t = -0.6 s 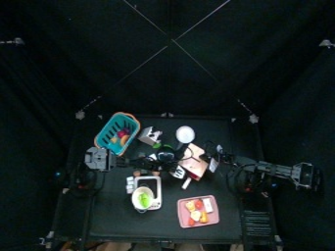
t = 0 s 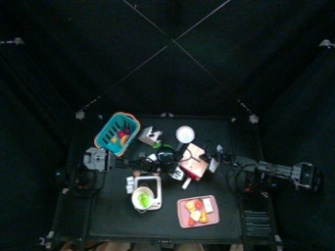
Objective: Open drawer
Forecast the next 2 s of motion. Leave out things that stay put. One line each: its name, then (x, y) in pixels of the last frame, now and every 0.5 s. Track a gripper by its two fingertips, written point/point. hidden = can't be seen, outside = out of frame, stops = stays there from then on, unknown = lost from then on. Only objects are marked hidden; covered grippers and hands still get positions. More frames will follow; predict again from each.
wooden drawer with red front: (193, 165) (190, 168) (188, 170) (186, 173) (184, 174)
robot's left gripper: (186, 174)/(190, 178) (181, 180)/(186, 183) (178, 184)/(183, 188) (175, 187)/(180, 190) (174, 188)/(178, 192)

